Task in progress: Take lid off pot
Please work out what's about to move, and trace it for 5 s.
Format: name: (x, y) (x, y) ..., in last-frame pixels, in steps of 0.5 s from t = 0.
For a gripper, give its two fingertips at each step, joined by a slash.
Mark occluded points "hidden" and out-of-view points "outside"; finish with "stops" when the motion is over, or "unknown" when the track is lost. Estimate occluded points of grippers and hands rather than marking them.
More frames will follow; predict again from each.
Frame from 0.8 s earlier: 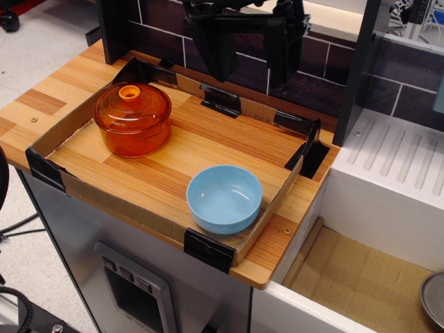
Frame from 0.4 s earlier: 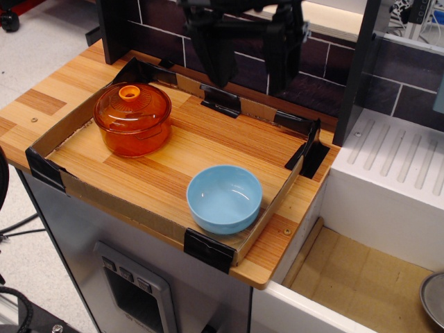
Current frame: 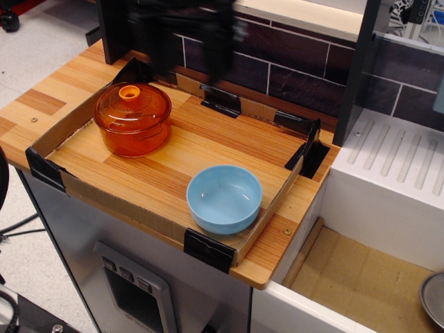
orange transparent lid: (132, 107) (132, 107) (132, 107) (132, 107) (133, 107) (135, 110) (142, 117) (146, 93) (190, 104) (225, 119) (234, 136)
orange transparent pot: (134, 123) (134, 123) (134, 123) (134, 123) (134, 123) (137, 125) (143, 131) stops
black robot gripper: (163, 74)/(216, 80) (123, 62)/(167, 68) (94, 52)/(132, 58) (96, 67)/(134, 75) (104, 83)/(142, 92) (119, 99)/(152, 106) (126, 105)/(144, 111) (132, 79)/(155, 86) (178, 89)/(202, 95) (213, 106)/(237, 111) (223, 124)/(245, 129)

